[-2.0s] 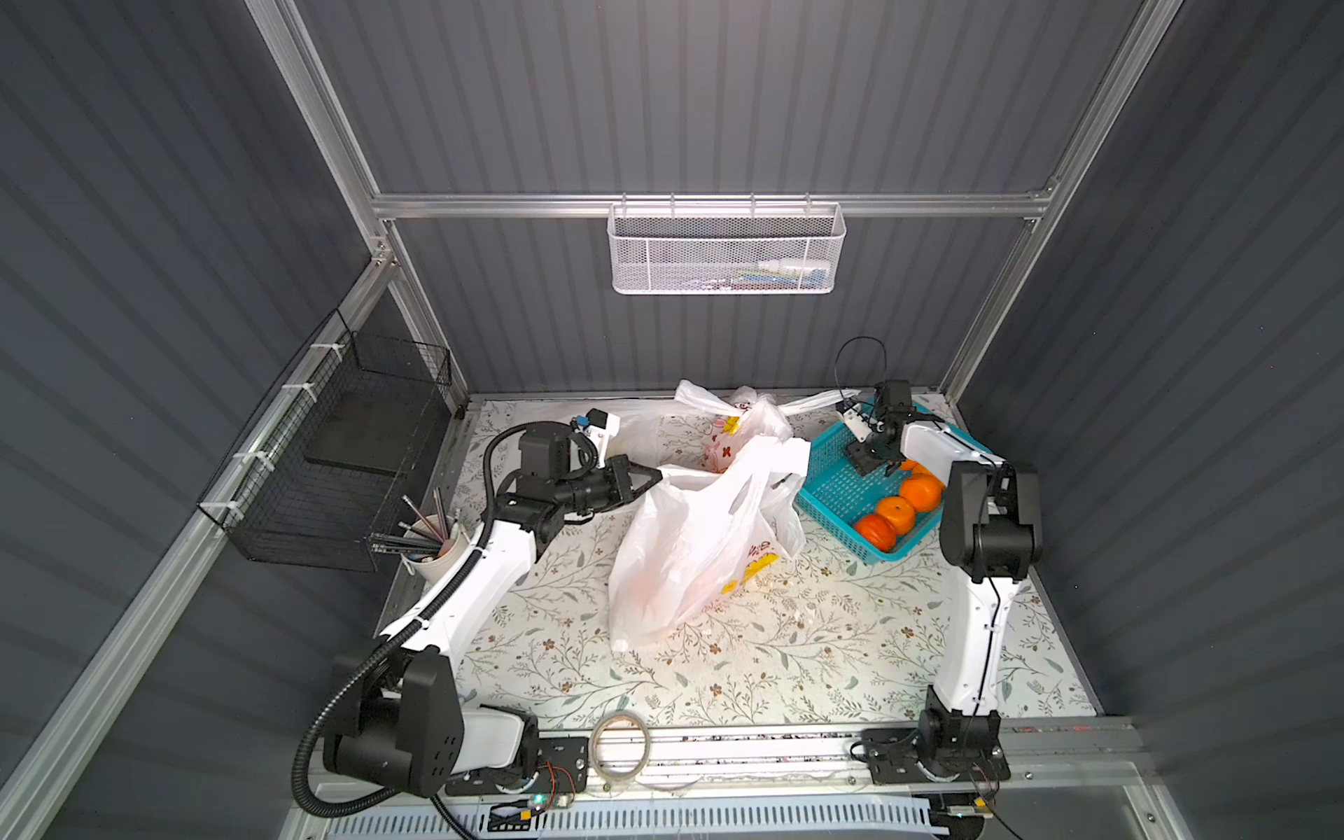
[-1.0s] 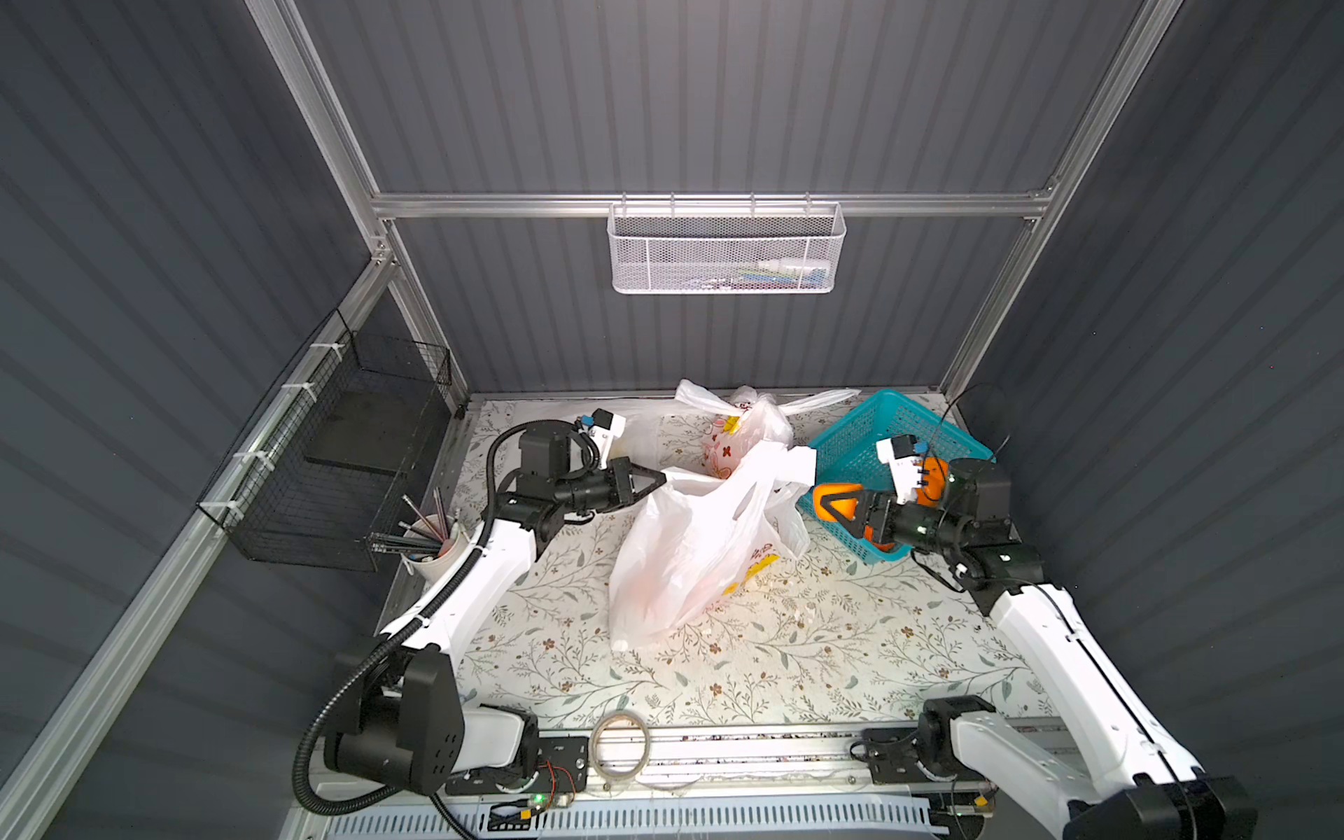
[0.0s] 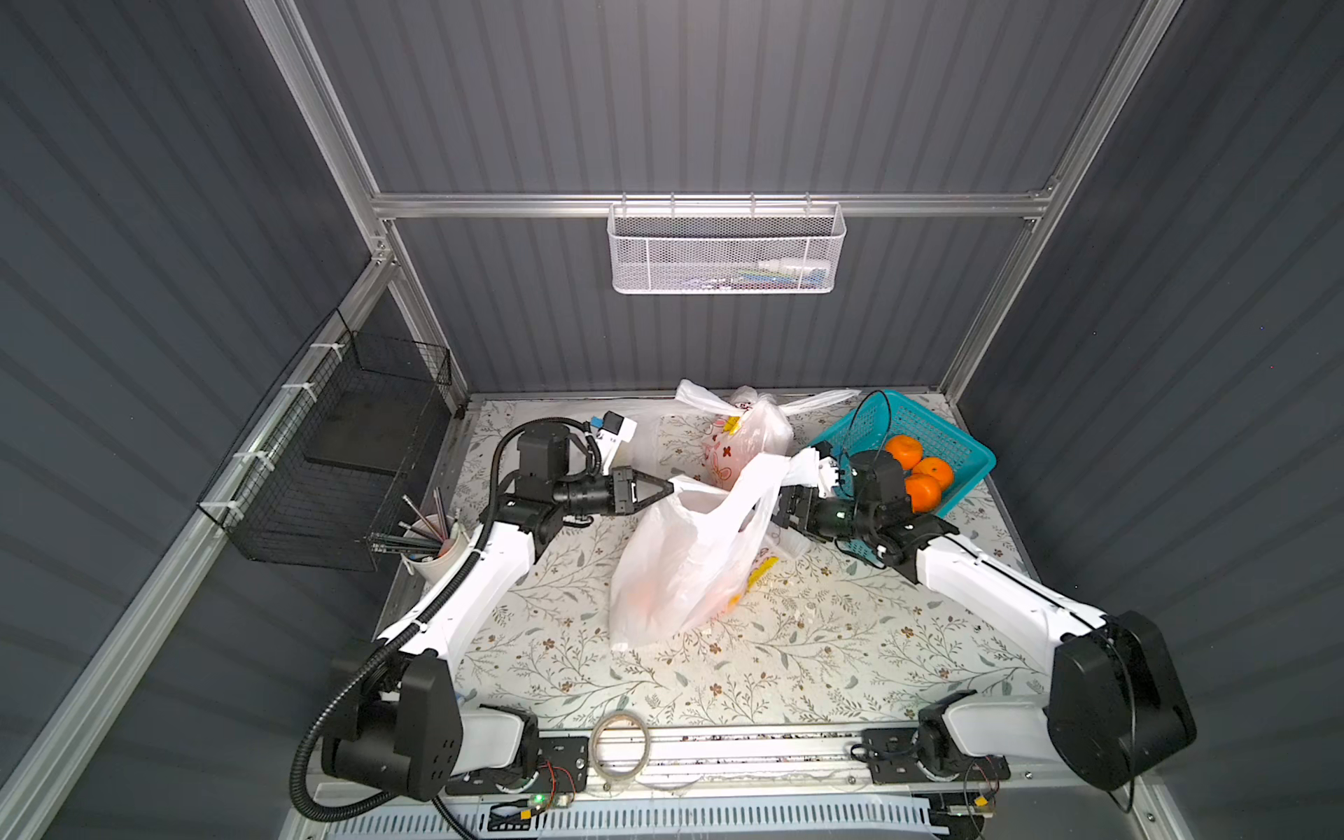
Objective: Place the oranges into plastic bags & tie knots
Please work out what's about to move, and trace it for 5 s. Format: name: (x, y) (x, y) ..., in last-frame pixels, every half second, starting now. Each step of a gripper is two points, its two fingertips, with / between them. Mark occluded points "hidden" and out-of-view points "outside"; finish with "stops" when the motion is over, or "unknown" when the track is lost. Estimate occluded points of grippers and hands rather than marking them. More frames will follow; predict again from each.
white printed plastic bag: (701, 548) (704, 551) (706, 552) (708, 553) (719, 554) (724, 551) (727, 549) (729, 546) (742, 534) (750, 520) (755, 517)
orange: (722, 601) (699, 617) (699, 617) (700, 619) (701, 624) hidden hidden hidden hidden hidden hidden
robot's left gripper: (672, 488)/(672, 488) (671, 486)/(671, 486) (671, 484)/(671, 484) (670, 484)/(671, 484) (668, 465)/(688, 479) (789, 555)/(815, 599) (831, 555)/(860, 605) (835, 561)/(836, 562) (738, 470)/(738, 471) (671, 399)/(671, 399) (690, 400)/(690, 400)
robot's right gripper: (752, 501)/(776, 511) (799, 516)/(831, 519) (813, 491)/(835, 497) (806, 477)/(813, 479) (828, 468)/(828, 469) (837, 466)/(837, 466) (838, 464)/(838, 464) (837, 463)/(838, 463) (857, 444)/(857, 445) (889, 421)/(889, 421) (873, 433)/(884, 438)

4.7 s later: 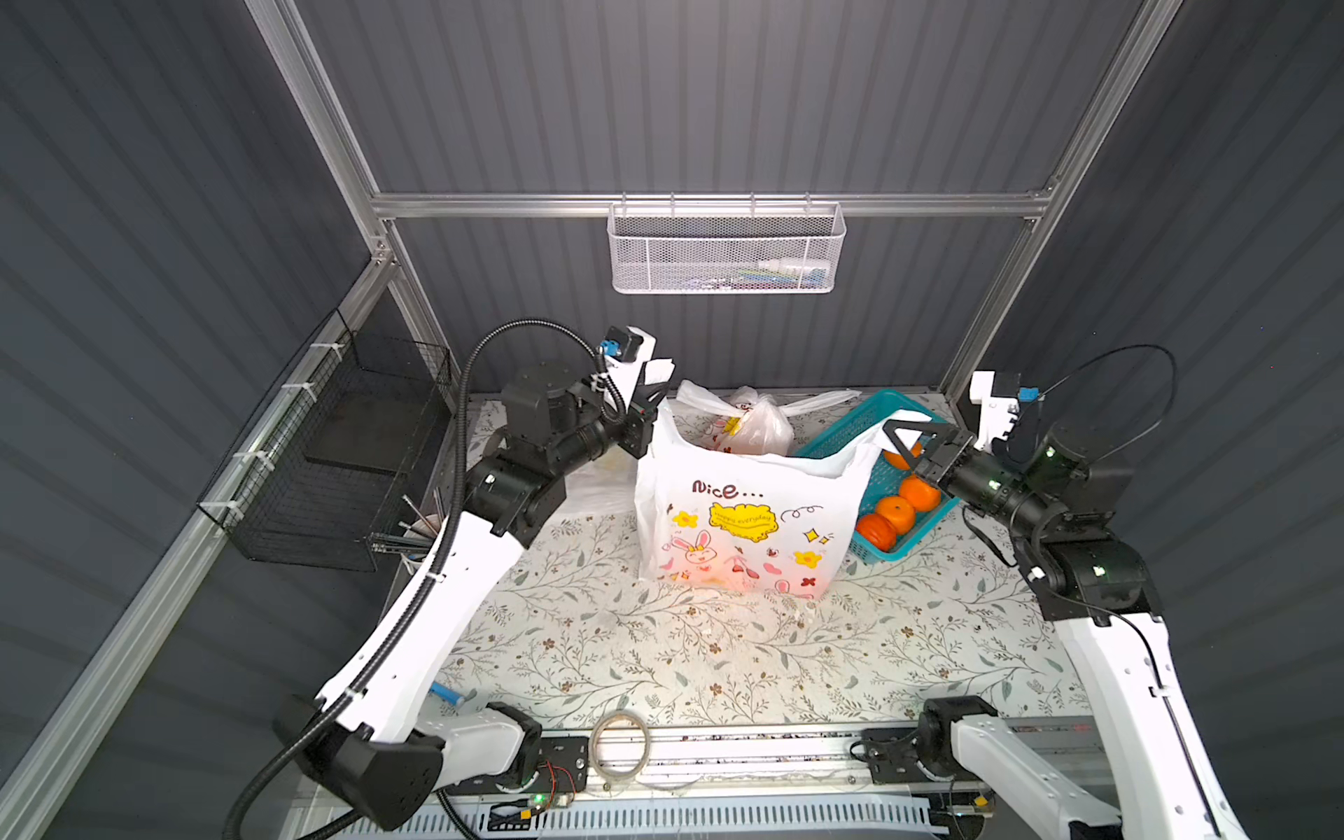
robot's left gripper: (668, 386)/(669, 387) (697, 404)/(697, 405) (705, 415)/(705, 416) (706, 426)/(706, 426) (706, 422)/(706, 426) (669, 440)/(684, 474) (689, 465)/(698, 484) (699, 476)/(699, 477) stops
robot's right gripper: (888, 426)/(889, 427) (889, 437)/(914, 436) (800, 508)/(815, 454) (704, 493)/(717, 451) (679, 463)/(679, 462) (684, 457)/(684, 456) (686, 456)/(686, 455) (710, 456)/(720, 432) (845, 479)/(879, 434) (890, 496)/(925, 471) (861, 498)/(883, 462)

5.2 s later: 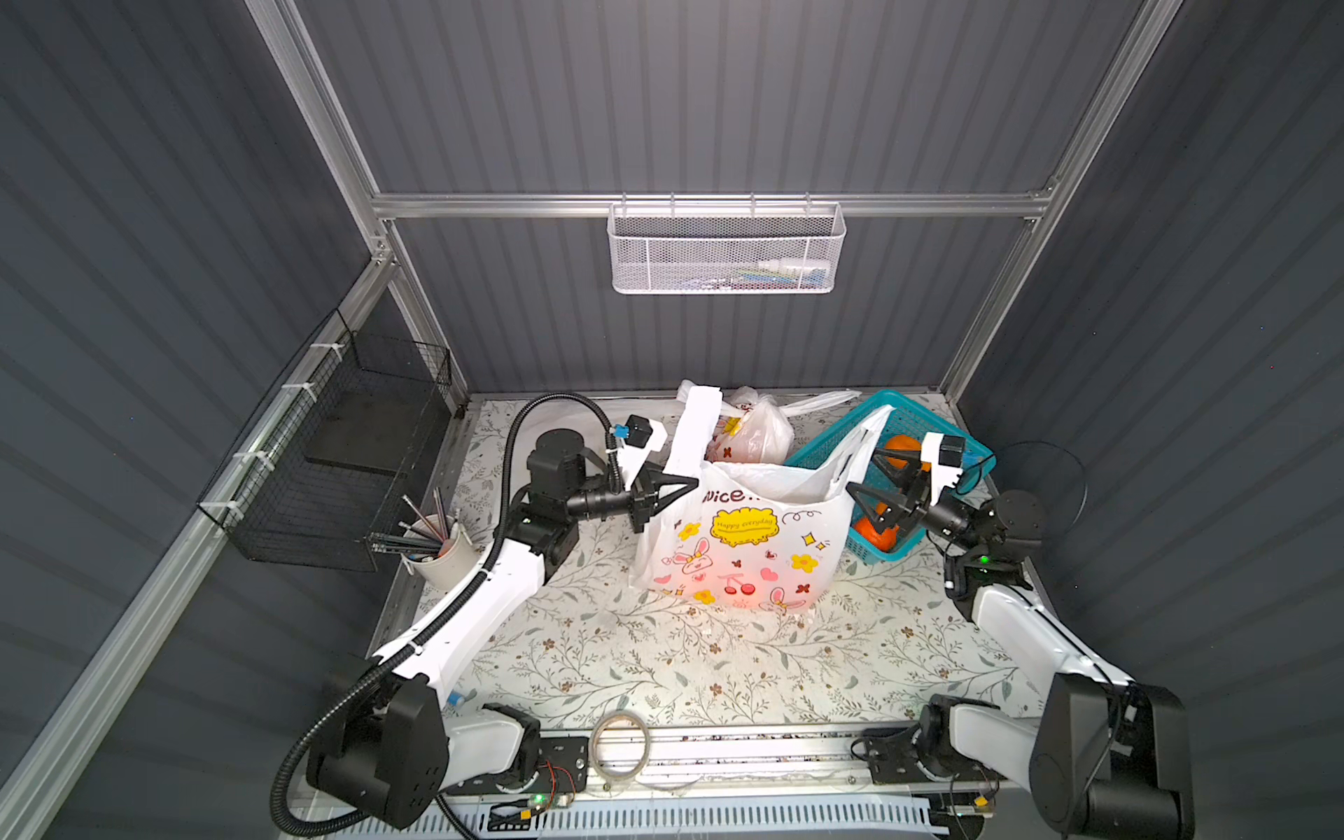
white printed plastic bag: (752, 521) (746, 530) (740, 540) (735, 546) (732, 549) (731, 550) (732, 549) stops
robot's left gripper: (698, 482)/(698, 483) (697, 482)/(697, 482) (697, 489)/(697, 489) (712, 510)/(714, 515) (729, 499)/(736, 516) (738, 485)/(745, 507) (745, 492)/(745, 493) (735, 486)/(742, 502) (713, 482)/(732, 516) (731, 483)/(752, 519) (746, 478)/(753, 489)
robot's right gripper: (848, 493)/(866, 458) (826, 471)/(834, 452) (822, 467)/(822, 467) (789, 496)/(789, 495) (771, 495)/(771, 495) (761, 500)/(761, 500) (759, 497)/(761, 494) (776, 493)/(776, 492) (777, 502)/(777, 501) (794, 496)/(794, 496) (797, 496)/(798, 496)

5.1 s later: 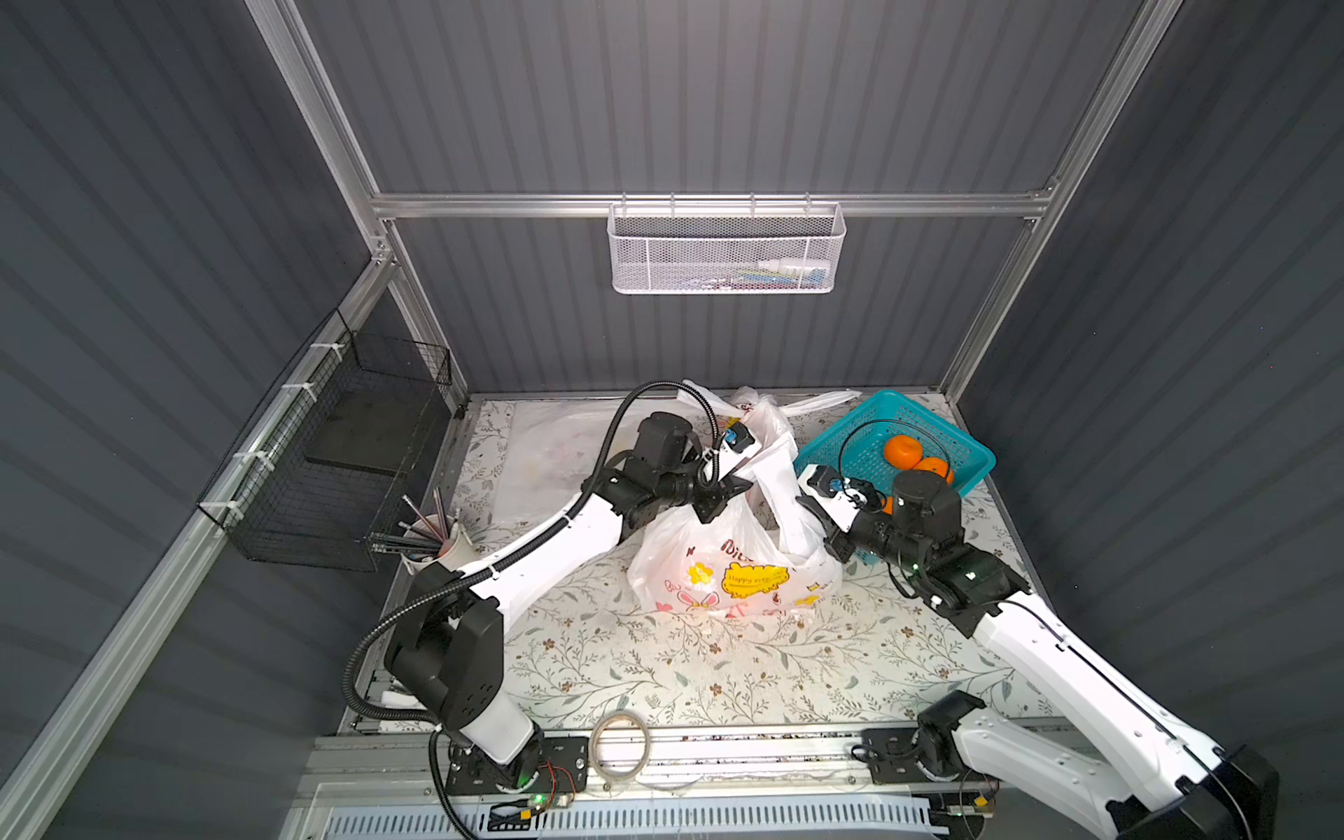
robot's left gripper: (748, 480)/(752, 486) (739, 495)/(739, 496) (739, 504)/(743, 516) (741, 499)/(747, 520) (744, 507)/(745, 507) (744, 505)/(744, 506) (743, 505)/(743, 506) (738, 497)/(738, 498) (735, 494)/(736, 495) (723, 487)/(723, 488) (723, 491)/(723, 491)
robot's right gripper: (798, 496)/(798, 495) (798, 493)/(798, 493) (773, 495)/(774, 495) (763, 496)/(764, 496) (761, 506)/(767, 494) (793, 472)/(818, 423) (763, 471)/(765, 443) (770, 479)/(770, 479) (773, 518)/(774, 512) (802, 431)/(815, 407) (758, 480)/(763, 441)

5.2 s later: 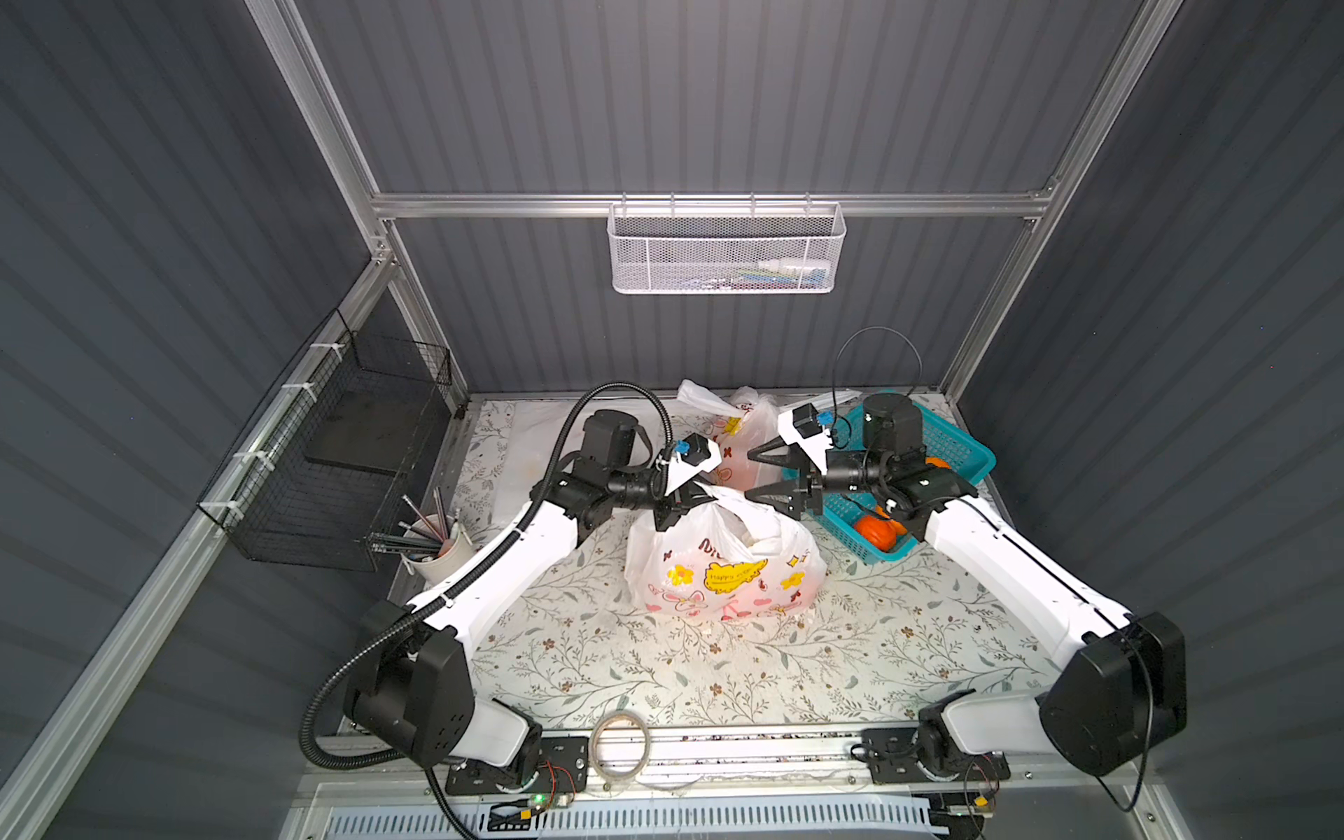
robot's left gripper: (722, 493)/(722, 494) (721, 489)/(721, 490) (721, 492)/(721, 493) (721, 491)/(721, 492) (723, 492)/(724, 492) (720, 494)/(721, 494) (715, 479)/(716, 480) (713, 481)/(724, 492) (668, 476)/(688, 491) (718, 513)/(731, 523) (713, 514)/(731, 524)
robot's right gripper: (747, 495)/(749, 457) (737, 509)/(739, 479) (753, 477)/(758, 443) (737, 501)/(740, 470) (726, 519)/(728, 495) (728, 499)/(728, 499) (719, 469)/(720, 469) (723, 467)/(724, 466) (726, 474)/(726, 474) (723, 484)/(723, 483) (726, 491)/(726, 491)

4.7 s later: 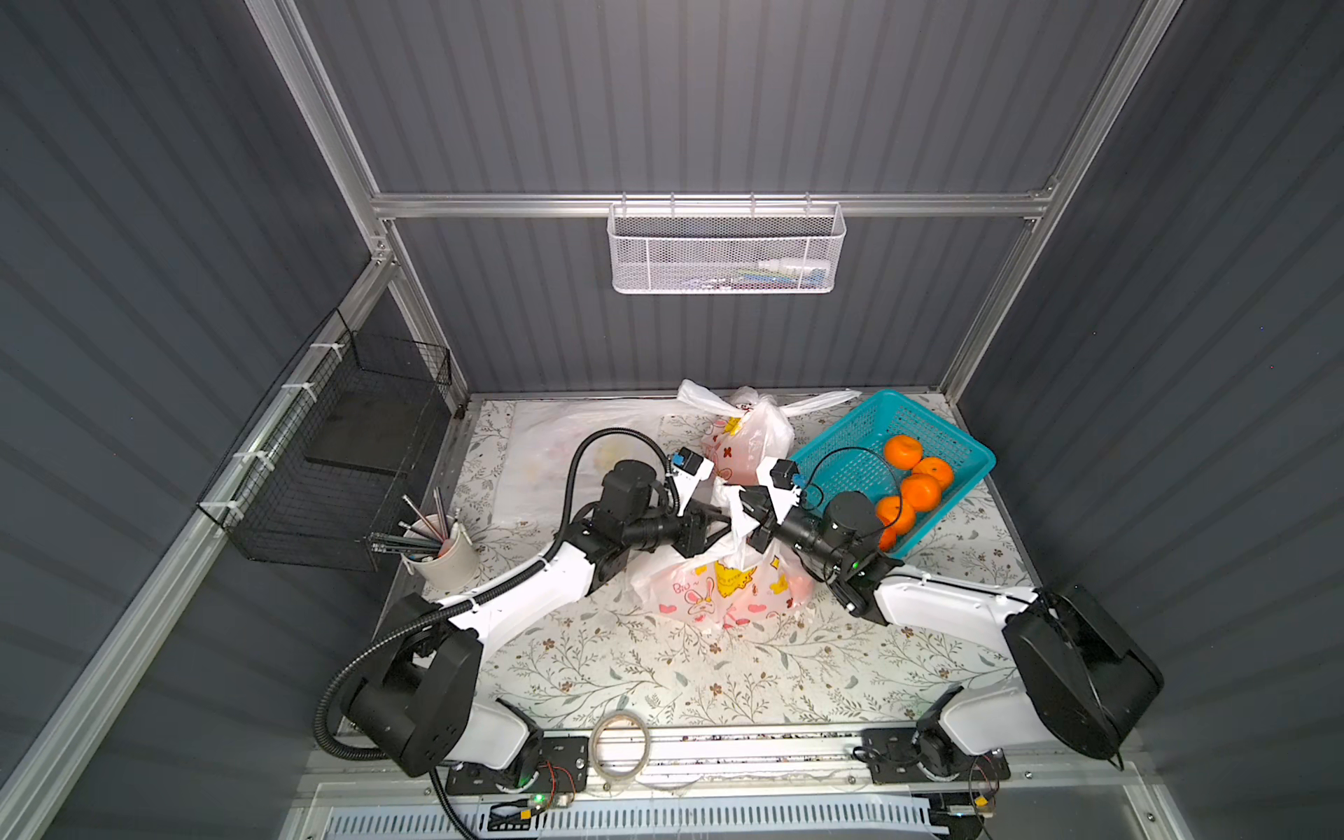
robot's left gripper: (722, 515)/(736, 524) (690, 506)/(712, 517) (667, 484)/(688, 477) (715, 493)/(721, 471) (732, 490)/(732, 475) (729, 489)/(730, 484) (728, 485)/(728, 485) (728, 484)/(728, 484) (728, 485)/(728, 485) (728, 486)/(728, 486) (705, 475)/(706, 475)
robot's right gripper: (724, 489)/(724, 489) (726, 492)/(727, 492) (727, 492)/(727, 492) (728, 492)/(728, 491) (728, 491)/(729, 491) (729, 491)/(730, 491) (740, 506)/(760, 482) (748, 564)/(783, 507) (722, 547)/(742, 514) (726, 530)/(731, 523) (745, 528)/(745, 528)

